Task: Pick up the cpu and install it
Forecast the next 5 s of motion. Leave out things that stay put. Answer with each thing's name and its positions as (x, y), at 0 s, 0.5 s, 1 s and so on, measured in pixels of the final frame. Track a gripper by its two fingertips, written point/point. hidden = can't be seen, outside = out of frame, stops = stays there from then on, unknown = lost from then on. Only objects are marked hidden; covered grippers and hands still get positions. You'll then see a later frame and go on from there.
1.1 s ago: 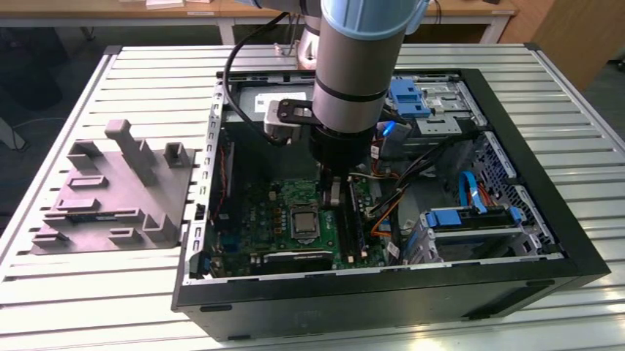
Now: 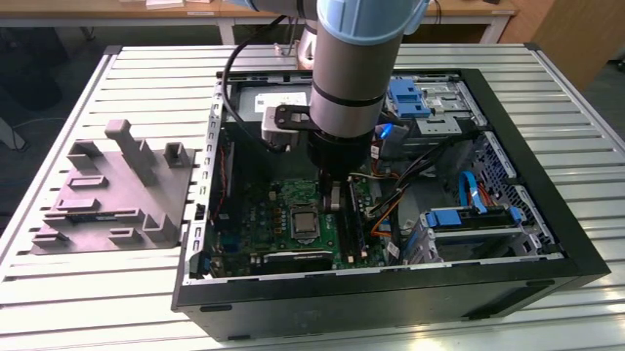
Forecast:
gripper: (328, 213)/(328, 213) (329, 216)/(329, 217) (329, 219)/(329, 220) (329, 222)/(329, 222) (329, 225)/(329, 225) (330, 227)/(330, 227) stops

